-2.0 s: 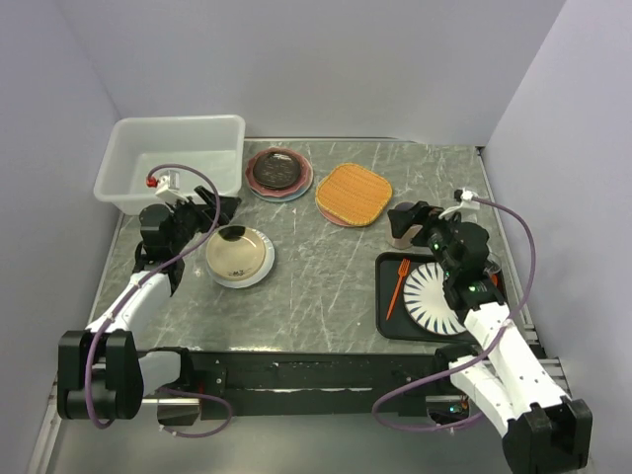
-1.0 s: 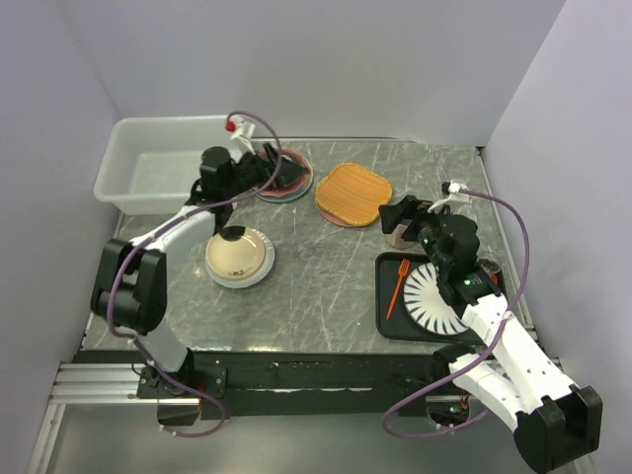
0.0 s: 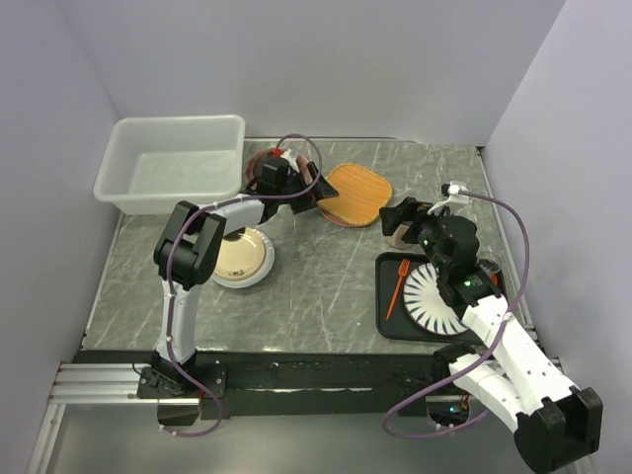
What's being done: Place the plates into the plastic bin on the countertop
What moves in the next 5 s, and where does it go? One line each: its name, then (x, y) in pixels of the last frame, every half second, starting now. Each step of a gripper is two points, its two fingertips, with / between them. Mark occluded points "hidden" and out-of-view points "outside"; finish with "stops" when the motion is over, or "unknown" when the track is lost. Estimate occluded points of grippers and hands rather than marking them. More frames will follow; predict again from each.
orange woven square plate: (354, 194) (354, 194) (355, 194) (356, 193) (358, 192) (361, 192) (364, 193) (361, 195) (355, 193) (345, 189) (334, 190)
robot's left gripper: (318, 205)/(337, 194) (317, 207)/(337, 195) (320, 207)/(338, 195) (322, 206)/(340, 194) (325, 206)/(340, 195) (331, 207)/(343, 197) (338, 206)/(340, 204) (334, 208)/(335, 206) (324, 200)/(326, 198) (315, 186)/(317, 184) (308, 187)/(309, 186)
robot's right gripper: (382, 208)/(412, 212) (382, 209)/(412, 213) (382, 209)/(412, 213) (382, 209)/(412, 213) (381, 210)/(411, 214) (379, 212)/(409, 215) (379, 212)/(408, 215) (379, 212)/(408, 216) (377, 213)/(407, 216) (376, 214)/(406, 217) (372, 216)/(400, 219)

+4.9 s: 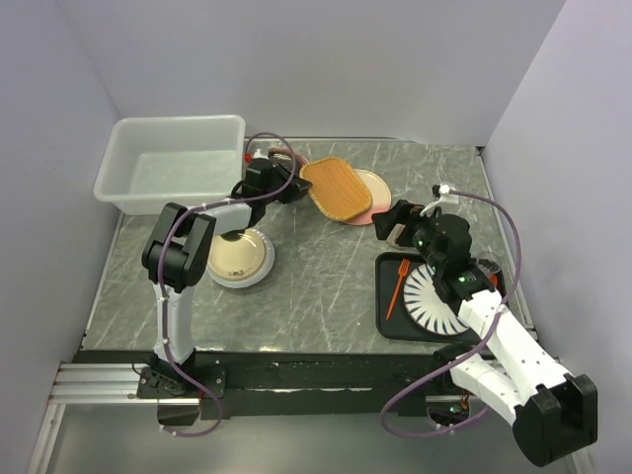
orange woven square plate: (336, 189) (327, 198) (319, 206) (317, 209) (318, 211) (320, 212) stops
robot's left gripper: (309, 186)/(311, 184) (299, 195)/(301, 193) (289, 211)/(290, 209) (288, 212)/(290, 211) (288, 213)/(290, 212) (290, 218)/(292, 217) (288, 223)/(298, 217) (302, 234)/(307, 230) (308, 231)/(309, 230) stops
robot's right gripper: (374, 215)/(403, 218) (351, 228)/(377, 231) (340, 235)/(366, 240) (329, 239)/(352, 248) (327, 234)/(337, 246) (331, 244)/(333, 247) (330, 246)/(331, 247) (330, 246)/(330, 247) (327, 249)/(329, 251) (326, 242)/(332, 254) (325, 239)/(334, 251)

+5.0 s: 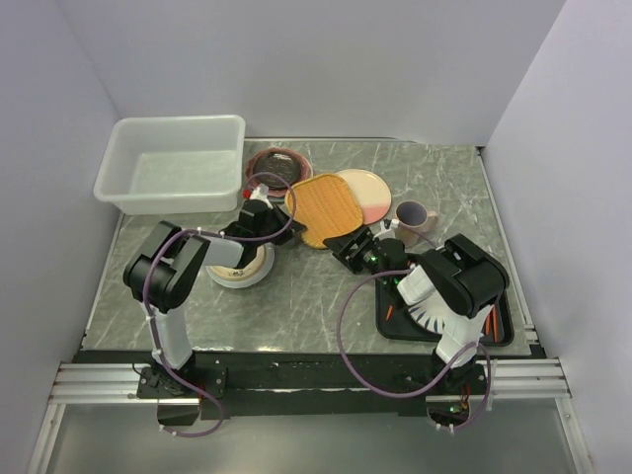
orange woven square plate: (324, 210) (318, 207) (313, 205) (303, 194) (294, 181) (272, 169) (246, 159) (227, 149) (211, 147) (194, 147) (188, 153)
robot's left gripper: (304, 228)/(305, 228) (299, 223)/(299, 222) (295, 218)/(296, 218) (287, 205)/(288, 205) (281, 197)/(282, 196) (258, 183)/(259, 183) (229, 174)/(230, 173) (211, 166)/(211, 166) (199, 166)/(199, 166) (181, 166)/(181, 166) (176, 171)/(176, 170)
robot's right gripper: (325, 239)/(334, 251) (323, 239)/(335, 248) (324, 238)/(340, 245) (326, 240)/(347, 246) (327, 239)/(353, 242) (328, 237)/(357, 239) (338, 233)/(368, 234) (340, 237)/(371, 237) stops

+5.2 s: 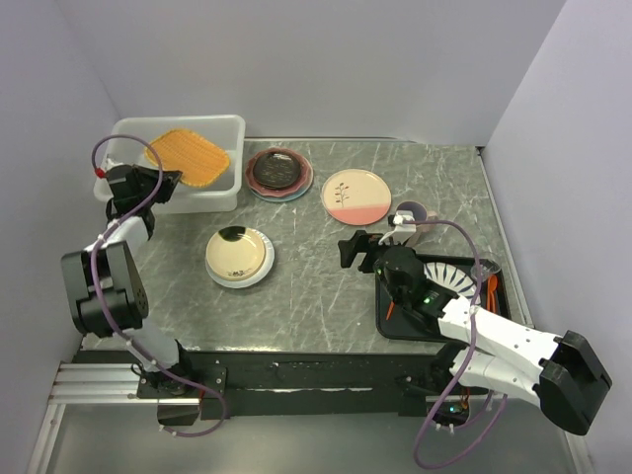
orange woven square plate: (188, 157) (192, 149) (195, 159) (195, 160) (193, 164) (193, 168) (193, 172) stops
robot's left gripper: (179, 173)/(179, 172) (182, 163)/(182, 163) (185, 171)/(185, 170) (184, 172)/(186, 164) (179, 177)/(186, 157) (167, 177)/(184, 152) (168, 184)/(187, 161) (166, 188)/(189, 169) (174, 175)/(200, 158) (204, 153)/(234, 139) (230, 168)/(260, 158)
robot's right gripper: (341, 241)/(372, 242) (341, 243)/(372, 243) (340, 243)/(371, 243) (339, 243)/(371, 242) (340, 243)/(371, 242) (339, 243)/(371, 242) (340, 242)/(371, 241) (339, 244)/(371, 243) (339, 245)/(370, 244) (338, 247)/(369, 245) (326, 239)/(358, 237)

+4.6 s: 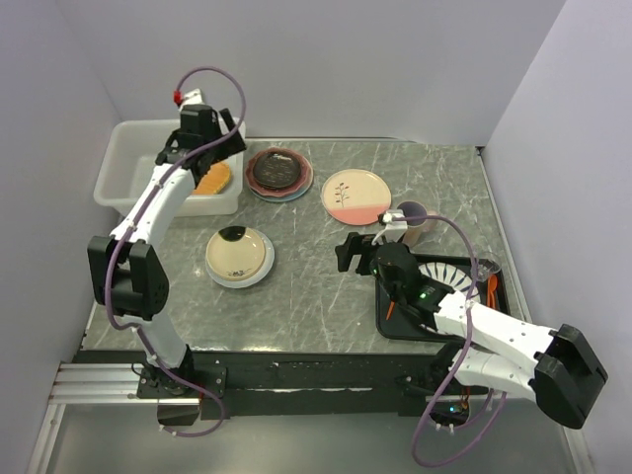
cream and pink round plate: (357, 197) (357, 197) (357, 197) (357, 197) (356, 197) (349, 204) (333, 223) (323, 238) (320, 245) stops
robot's left gripper: (209, 154)/(239, 142) (230, 171)/(260, 161) (231, 181)/(261, 172) (237, 189)/(266, 180) (237, 195)/(266, 187) (241, 198)/(269, 190) (249, 203)/(275, 195) (253, 206)/(279, 199) (271, 224)/(296, 219) (277, 233)/(302, 228) (283, 234)/(308, 230)
robot's right gripper: (338, 247)/(369, 245) (322, 236)/(354, 233) (321, 209)/(350, 209) (321, 211)/(344, 212) (321, 216)/(342, 216) (310, 221)/(330, 220) (296, 247)/(316, 243) (297, 276)/(319, 271) (339, 252)/(363, 256) (345, 251)/(366, 258) (340, 243)/(356, 251)

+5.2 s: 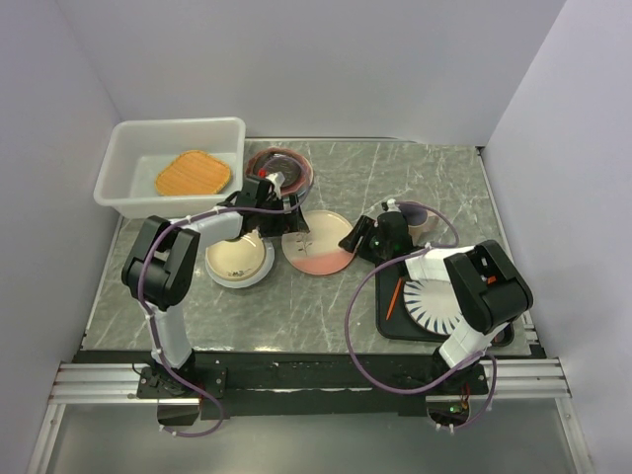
cream and pink round plate: (318, 242) (321, 240) (322, 236) (323, 241) (326, 238) (328, 233) (327, 235) (328, 235) (324, 235) (320, 234) (310, 224)
robot's left gripper: (284, 234)/(308, 230) (287, 230)/(309, 227) (292, 226)/(313, 221) (292, 233)/(311, 229) (296, 228)/(313, 223) (307, 227)/(317, 223) (311, 231)/(313, 230) (311, 232)/(313, 231) (308, 229)/(311, 229) (304, 228)/(306, 227) (295, 220)/(297, 219)
robot's right gripper: (340, 243)/(356, 251) (343, 244)/(356, 250) (344, 245)/(356, 250) (346, 245)/(359, 251) (349, 245)/(362, 251) (347, 247)/(360, 252) (346, 247)/(359, 253) (344, 248)/(359, 254) (331, 239)/(354, 245) stops

